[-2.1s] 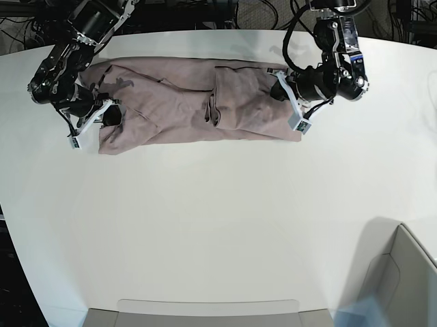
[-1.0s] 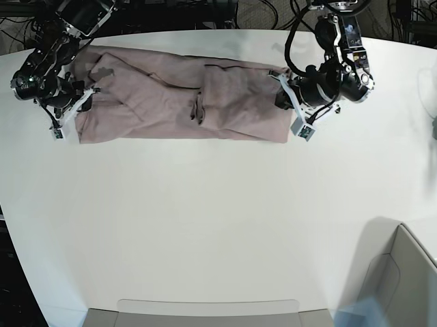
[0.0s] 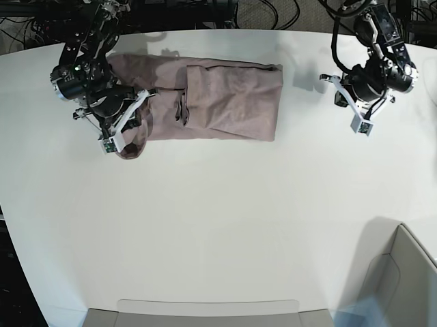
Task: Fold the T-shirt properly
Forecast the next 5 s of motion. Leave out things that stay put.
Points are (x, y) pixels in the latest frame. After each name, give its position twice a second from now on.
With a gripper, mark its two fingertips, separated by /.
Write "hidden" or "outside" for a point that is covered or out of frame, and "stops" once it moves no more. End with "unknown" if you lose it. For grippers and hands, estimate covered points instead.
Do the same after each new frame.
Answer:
mauve T-shirt: (196, 100) (207, 101) (216, 102) (219, 104) (222, 105) (223, 104) (223, 101) stops
robot's left gripper: (334, 100)/(333, 100) (330, 87)/(329, 87) (329, 87)/(329, 87) (329, 85)/(329, 84) (328, 83)/(328, 83) stops
robot's right gripper: (136, 124)/(134, 124) (186, 125)/(184, 125) (234, 131)/(232, 132) (262, 119)/(260, 120) (294, 110)/(279, 116) (241, 148)/(232, 151) (213, 97)/(213, 97) (278, 69)/(278, 70) (249, 117)/(249, 117) (285, 135)/(284, 135) (291, 128)/(290, 128)

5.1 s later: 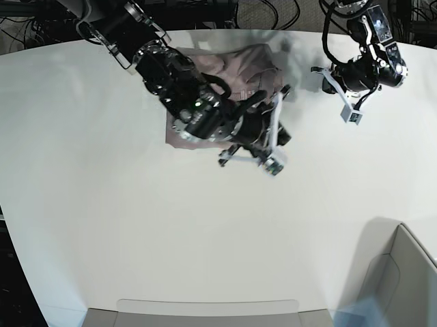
mauve T-shirt: (223, 99) (223, 99) (242, 99) (264, 98) (266, 100) (268, 102) (278, 115) (281, 117) (281, 117) (286, 126) (293, 135)
robot's left gripper: (327, 83)/(326, 83) (259, 100)/(259, 100) (238, 67)/(238, 66) (281, 128)/(280, 128) (280, 115)/(280, 115) (260, 75)/(260, 75) (292, 99)/(292, 98) (317, 134)/(316, 134) (257, 91)/(257, 91) (267, 69)/(267, 69) (306, 89)/(306, 89)
robot's right gripper: (281, 138)/(281, 138) (164, 132)/(164, 132) (167, 114)/(167, 114) (204, 68)/(204, 68) (166, 116)/(165, 116) (155, 106)/(155, 106) (156, 102)/(155, 102) stops

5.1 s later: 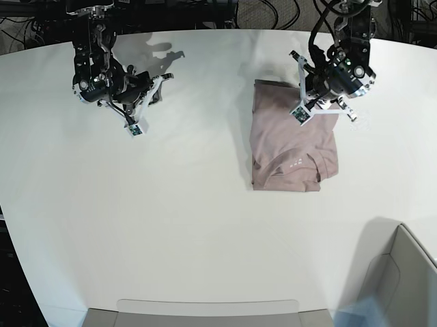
mauve T-shirt: (294, 138) (294, 138) (305, 149) (331, 155) (343, 155) stops
robot's left gripper: (306, 94)/(306, 94) (285, 122)/(285, 121) (278, 118)/(277, 118) (328, 130)/(328, 129) (348, 164)/(348, 164) (368, 132)/(367, 132) (355, 85)/(355, 85) (369, 36)/(368, 36) (360, 1)/(360, 1) outside outside
robot's right gripper: (154, 99)/(154, 99) (154, 98)/(154, 98) (154, 96)/(154, 97) (154, 97)/(154, 97) (162, 127)/(162, 127) (168, 102)/(167, 102) (168, 52)/(167, 52) (166, 8)/(166, 8) outside outside outside

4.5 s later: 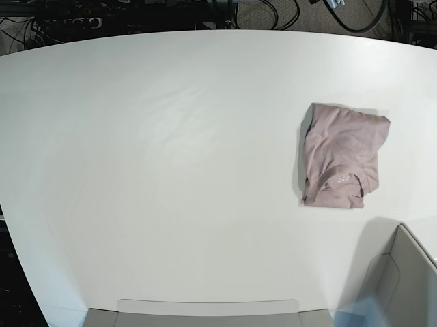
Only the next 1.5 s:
robot's left gripper: outside outside outside (289, 2)/(289, 2)
robot's right gripper: outside outside (117, 14)/(116, 14) (101, 28)/(101, 28)

